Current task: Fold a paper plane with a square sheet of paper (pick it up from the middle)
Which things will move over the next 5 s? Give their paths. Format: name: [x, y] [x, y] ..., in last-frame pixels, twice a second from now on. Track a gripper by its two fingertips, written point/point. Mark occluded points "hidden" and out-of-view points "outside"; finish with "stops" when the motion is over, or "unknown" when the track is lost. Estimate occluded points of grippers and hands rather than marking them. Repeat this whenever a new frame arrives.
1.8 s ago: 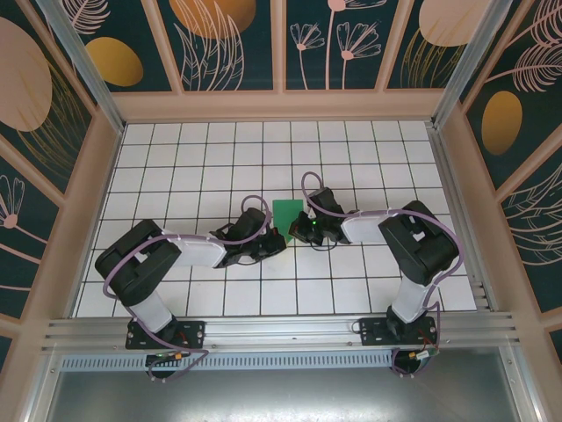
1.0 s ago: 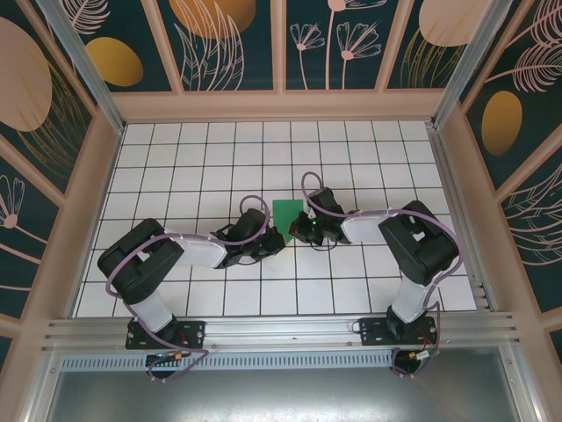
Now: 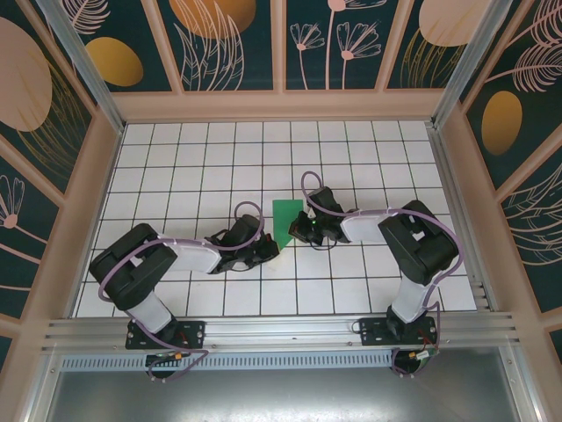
robot's right gripper: [291, 233]/[291, 233] [291, 233]/[291, 233] [291, 233]/[291, 233] [291, 226]/[291, 226] [287, 233]/[288, 233] [306, 218]/[306, 218] [298, 221]/[299, 221] [293, 227]/[293, 227] [287, 230]/[287, 230] [281, 240]/[281, 240] [288, 234]/[289, 234]

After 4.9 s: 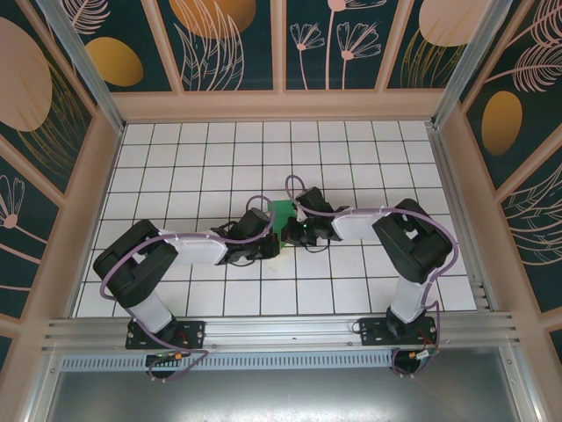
robot's left gripper: [276, 250]/[277, 250] [271, 249]/[272, 249] [270, 231]/[275, 231] [271, 231]/[272, 231] [268, 234]/[269, 234] [268, 234]/[269, 234] [268, 234]/[269, 234] [268, 234]/[269, 234] [267, 231]/[268, 231] [244, 213]/[264, 210] [245, 210]/[272, 215]
robot's right gripper: [284, 239]/[284, 239] [310, 219]/[310, 220] [306, 219]/[315, 224] [300, 219]/[310, 226] [292, 223]/[300, 228] [290, 225]/[298, 230] [292, 226]/[299, 231] [288, 224]/[293, 228] [284, 229]/[287, 231] [292, 218]/[292, 218] [298, 210]/[299, 210]

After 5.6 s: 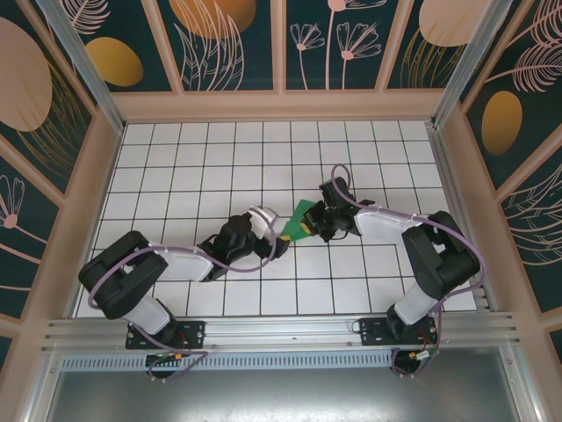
robot's left gripper: [266, 219]/[287, 237] [282, 220]/[297, 240] [289, 224]/[296, 235] [293, 228]/[296, 233] [295, 229]/[299, 236] [297, 232]/[299, 235] [297, 235]/[298, 237] [298, 234]/[299, 235] [297, 237]/[298, 237] [296, 237]/[298, 238] [296, 239]/[301, 240]
robot's right gripper: [304, 226]/[304, 226] [306, 224]/[306, 225] [305, 225]/[305, 225] [304, 222]/[306, 226] [306, 226]/[307, 227] [304, 222]/[309, 229] [315, 206]/[327, 219] [320, 221]/[329, 229] [313, 220]/[320, 225] [306, 223]/[313, 229] [304, 223]/[311, 229]

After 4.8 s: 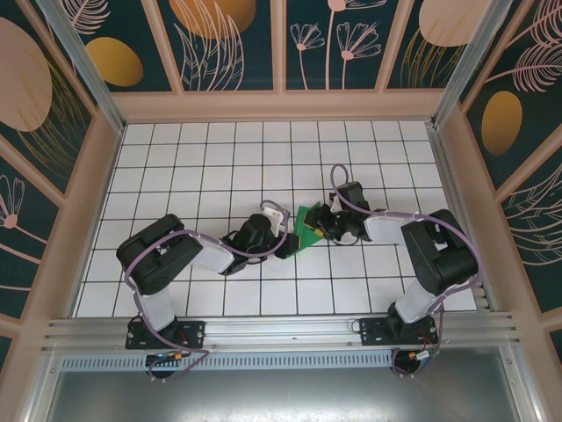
robot's left gripper: [296, 238]/[300, 240] [298, 238]/[303, 239] [301, 237]/[303, 238] [301, 237]/[301, 237] [302, 241]/[302, 241] [300, 238]/[301, 239] [301, 237]/[305, 238] [294, 234]/[301, 234] [294, 228]/[299, 228] [296, 232]/[300, 232] [297, 236]/[300, 236]

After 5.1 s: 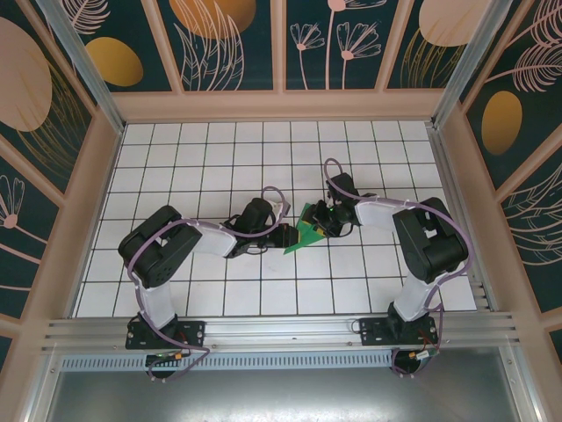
robot's right gripper: [306, 224]/[316, 232] [307, 225]/[316, 232] [307, 225]/[316, 232] [306, 225]/[316, 232] [306, 225]/[316, 232] [307, 226]/[316, 233] [307, 226]/[316, 233] [307, 224]/[315, 229] [312, 205]/[316, 207] [302, 224]/[302, 224] [306, 226]/[307, 226]

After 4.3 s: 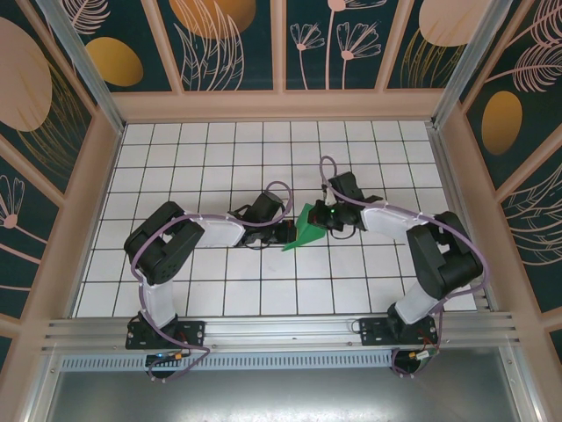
robot's right gripper: [309, 220]/[309, 220] [302, 227]/[302, 227] [316, 220]/[316, 220] [303, 227]/[303, 227] [304, 230]/[304, 230] [312, 213]/[312, 213] [311, 217]/[311, 217] [337, 199]/[337, 199] [314, 214]/[314, 214] [335, 200]/[335, 201] [302, 221]/[303, 221]

